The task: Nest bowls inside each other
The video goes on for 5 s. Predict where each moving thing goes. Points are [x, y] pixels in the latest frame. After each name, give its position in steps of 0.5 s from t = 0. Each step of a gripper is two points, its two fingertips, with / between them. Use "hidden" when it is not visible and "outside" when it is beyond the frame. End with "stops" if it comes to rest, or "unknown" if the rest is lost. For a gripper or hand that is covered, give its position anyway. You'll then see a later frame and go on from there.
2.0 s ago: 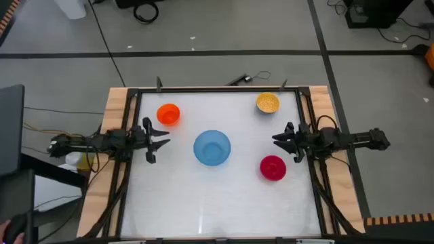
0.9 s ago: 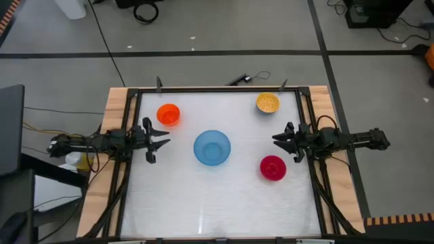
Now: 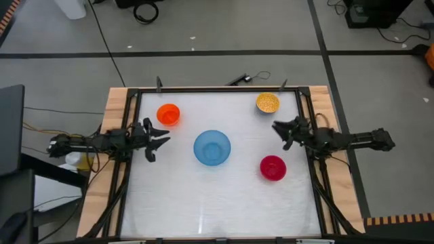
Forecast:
robot's left gripper: [169, 132]/[170, 138] [169, 127]/[171, 132] [170, 123]/[172, 128] [169, 120]/[171, 125] stops
robot's right gripper: [271, 128]/[272, 124] [264, 129]/[265, 125] [260, 124]/[262, 121] [250, 120]/[253, 117] [236, 118]/[239, 114] [217, 112]/[220, 108] [188, 113]/[192, 109] [179, 113]/[183, 110] [176, 112]/[184, 107] [176, 114]/[182, 111] [176, 114]/[182, 112]

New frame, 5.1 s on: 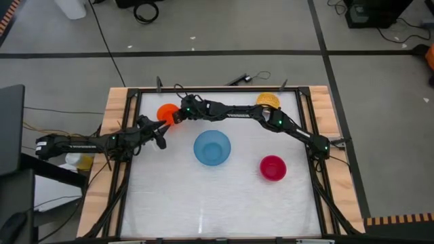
orange bowl: [168, 115] [168, 115] [173, 120] [178, 124] [178, 123] [176, 120] [177, 121] [181, 118] [186, 116] [191, 115] [201, 125]
robot's right gripper: [177, 114]/[182, 112] [177, 118]/[181, 117] [182, 120]/[183, 119] [184, 130]/[184, 130] [184, 131]/[186, 129] [179, 131]/[182, 125] [177, 136]/[177, 129] [181, 132]/[182, 127] [181, 128]/[181, 128] [192, 125]/[192, 125] [211, 150]/[211, 150]

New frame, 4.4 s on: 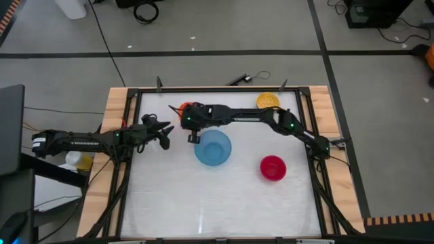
orange bowl: [189, 113] [199, 123] [209, 133] [217, 141] [217, 141] [216, 142] [216, 142] [216, 142] [216, 142] hidden hidden
yellow patterned bowl: [267, 103] [267, 103] [267, 103] [267, 103] hidden hidden hidden [243, 116] [216, 137] stops
robot's right gripper: [188, 125]/[188, 125] [209, 143]/[209, 143] [217, 153]/[217, 153] [219, 148]/[219, 142] [255, 114]/[258, 111] [259, 114]/[262, 109] [261, 113]/[261, 113] [237, 128]/[238, 127] [217, 152]/[217, 151] [217, 154]/[217, 152] [223, 146]/[225, 139]

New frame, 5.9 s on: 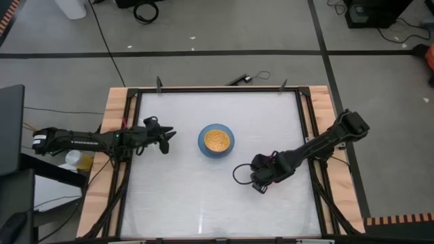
magenta bowl: [273, 169] [248, 150] [221, 134] [219, 140] stops
robot's left gripper: [173, 128]/[176, 132] [173, 128]/[176, 132] [173, 128]/[176, 132] [173, 128]/[176, 132] [174, 130]/[176, 134] [175, 125]/[177, 130] [169, 118]/[171, 124] [167, 121]/[169, 127] [165, 123]/[167, 129] [167, 125]/[169, 131] [168, 126]/[170, 132]
robot's right gripper: [261, 177]/[264, 171] [261, 171]/[261, 170] [221, 142]/[222, 142] [219, 154]/[220, 149] [235, 141]/[239, 133] [247, 142]/[250, 135] [261, 130]/[263, 124] [267, 135]/[268, 129] [272, 133]/[272, 127] stops

